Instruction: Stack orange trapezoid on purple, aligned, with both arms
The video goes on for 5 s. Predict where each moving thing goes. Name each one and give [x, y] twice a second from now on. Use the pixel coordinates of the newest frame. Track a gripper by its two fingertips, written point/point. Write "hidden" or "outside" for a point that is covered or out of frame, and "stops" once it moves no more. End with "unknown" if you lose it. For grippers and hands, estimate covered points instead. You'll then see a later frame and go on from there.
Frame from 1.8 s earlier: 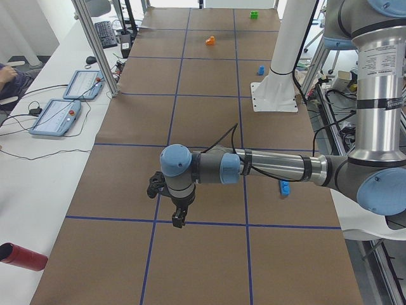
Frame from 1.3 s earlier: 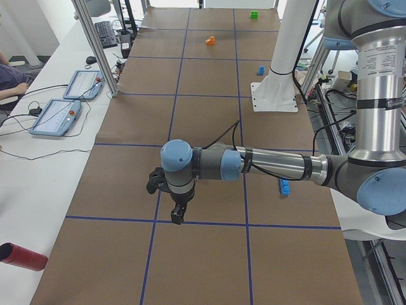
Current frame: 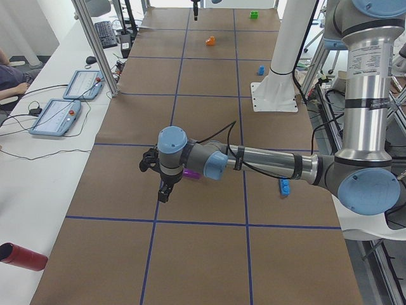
purple trapezoid block: [190, 173] [190, 173] [190, 173] [190, 173] [190, 173] [189, 161] [188, 146] [191, 123] [197, 95] [199, 93] [201, 94]
robot's left gripper: [166, 199]/[176, 181] [186, 190]/[190, 172] [195, 183]/[199, 166] [194, 180]/[198, 165] [193, 178]/[197, 166] [193, 176]/[195, 171] [191, 159]/[193, 154] [197, 116]/[198, 111] [201, 94]/[201, 91] [204, 94]/[204, 90] [205, 94]/[206, 91]

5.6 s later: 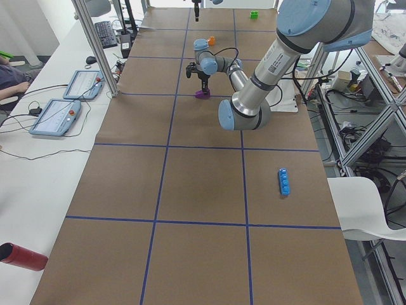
orange trapezoid block: [210, 41] [210, 41] [210, 41] [210, 41] [210, 41] [210, 41] [210, 41] [208, 41] [202, 39] [200, 48] [201, 63]
robot's left gripper: [206, 95]/[206, 91] [206, 97]/[207, 89] [200, 94]/[202, 83] [194, 112]/[199, 101] [185, 129]/[193, 117] [185, 130]/[193, 118] [185, 130]/[193, 118] [185, 131]/[193, 118] [183, 138]/[193, 125] [179, 154]/[190, 139] [180, 159]/[191, 144]
robot's right gripper: [197, 22]/[196, 16] [197, 22]/[196, 16] [197, 24]/[196, 19] [200, 30]/[200, 25] [207, 37]/[207, 31] [210, 43]/[210, 37] [211, 43]/[211, 40] [211, 42]/[211, 40] [204, 40]/[204, 38] [199, 46]/[199, 44] [202, 64]/[203, 61]

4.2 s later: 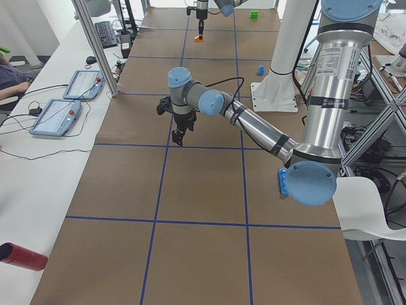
orange trapezoid block: [199, 39] [200, 54] [201, 69] [202, 76] [202, 81] [203, 85] [203, 86] stops
robot's left gripper: [181, 144]/[191, 131] [179, 156]/[190, 141] [180, 159]/[191, 144] stops
robot's right gripper: [201, 40]/[201, 38] [200, 51]/[200, 49] [203, 71]/[204, 68] [201, 81]/[202, 78] [202, 85]/[203, 81] [203, 86]/[204, 83] [204, 87]/[205, 84] [205, 88]/[206, 85] stops

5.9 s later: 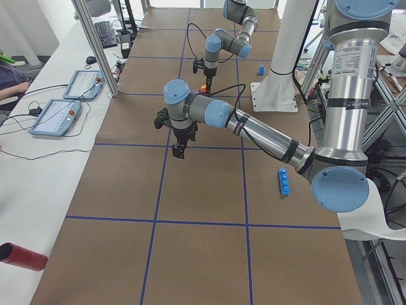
robot's left gripper: [182, 157]/[193, 141] [182, 157]/[192, 141] [178, 165]/[189, 149] [173, 200]/[186, 181] [176, 220]/[186, 198] [176, 218]/[184, 195] [178, 216]/[185, 193] [180, 217]/[187, 194] [181, 219]/[188, 196] stops
robot's right gripper: [207, 93]/[208, 86] [202, 89]/[204, 80] [192, 69]/[193, 61] [189, 40]/[188, 33] [191, 19]/[189, 13] [201, 7]/[199, 1] outside outside [205, 1]/outside stops

